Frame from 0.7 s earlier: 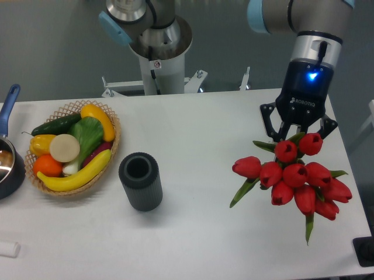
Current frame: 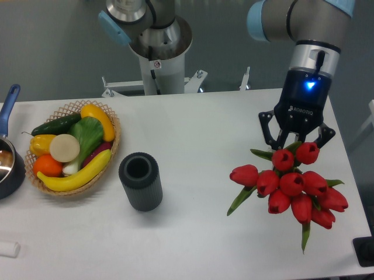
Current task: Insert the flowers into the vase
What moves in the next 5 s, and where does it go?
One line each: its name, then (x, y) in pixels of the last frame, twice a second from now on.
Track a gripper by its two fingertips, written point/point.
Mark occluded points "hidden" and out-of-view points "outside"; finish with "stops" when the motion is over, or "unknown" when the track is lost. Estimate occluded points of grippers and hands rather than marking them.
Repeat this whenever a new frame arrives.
red tulip bouquet: (293, 188) (259, 196) (202, 183) (144, 145) (113, 122) (104, 127) (107, 141) (112, 153) (116, 161) (116, 164) (122, 165)
gripper: (288, 174)/(273, 170) (278, 183)/(263, 178) (219, 188)/(205, 180) (160, 156)/(149, 146) (127, 142)/(118, 132) (122, 149)/(113, 138) (126, 158)/(118, 147) (130, 168)/(122, 157) (130, 172)/(122, 160) (130, 173)/(122, 163) (132, 178)/(124, 167)

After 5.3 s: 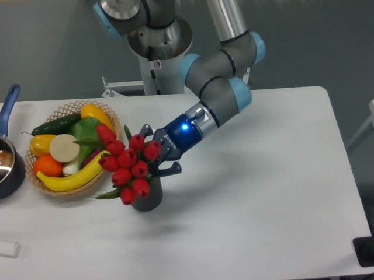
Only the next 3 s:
red tulip bouquet: (129, 165) (131, 169) (123, 164) stops
gripper: (135, 178)/(126, 166) (143, 181)/(127, 160) (155, 184)/(133, 157) (164, 180)/(141, 155) (213, 168)/(185, 150) (286, 129)/(249, 122) (306, 99)/(270, 90)

